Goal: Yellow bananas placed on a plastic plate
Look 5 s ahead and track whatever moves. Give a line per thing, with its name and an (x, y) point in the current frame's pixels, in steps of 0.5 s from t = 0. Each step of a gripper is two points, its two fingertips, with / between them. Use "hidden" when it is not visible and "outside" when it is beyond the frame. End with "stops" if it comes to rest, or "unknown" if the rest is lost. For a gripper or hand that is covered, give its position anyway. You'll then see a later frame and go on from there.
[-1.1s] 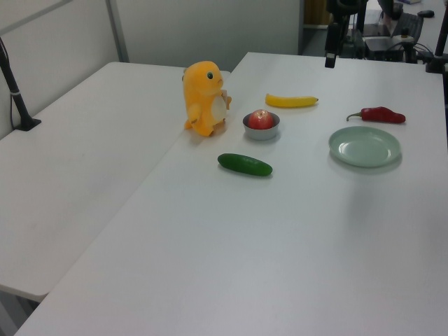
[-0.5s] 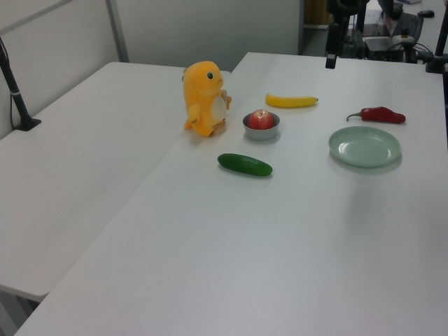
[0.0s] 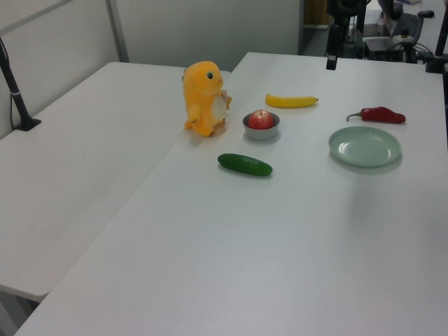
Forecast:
yellow banana: (291, 102) (291, 102) (291, 102) (291, 102) (291, 102) (291, 102) (291, 103) (306, 92) (331, 76) (361, 92) (369, 123)
gripper: (337, 58)/(331, 70) (337, 60)/(330, 72) (315, 53)/(305, 63) (307, 50)/(299, 62) (293, 77)/(285, 91) (289, 95)/(281, 108) (284, 104)/(282, 108) (287, 87)/(284, 92) (322, 77)/(320, 80) (354, 98)/(354, 101) (364, 131)/(364, 135)

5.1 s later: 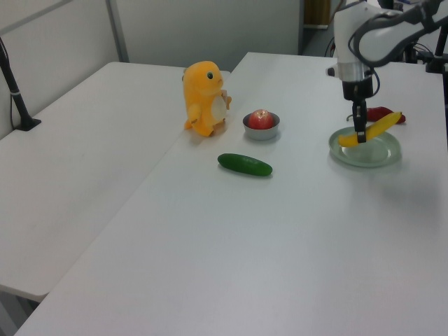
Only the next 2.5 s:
yellow banana: (370, 131) (367, 148) (363, 149) stops
gripper: (363, 137)/(362, 141) (361, 144)/(360, 151) (361, 130)/(358, 143) (355, 83)/(349, 94) (348, 52)/(334, 62) (334, 45)/(325, 56)

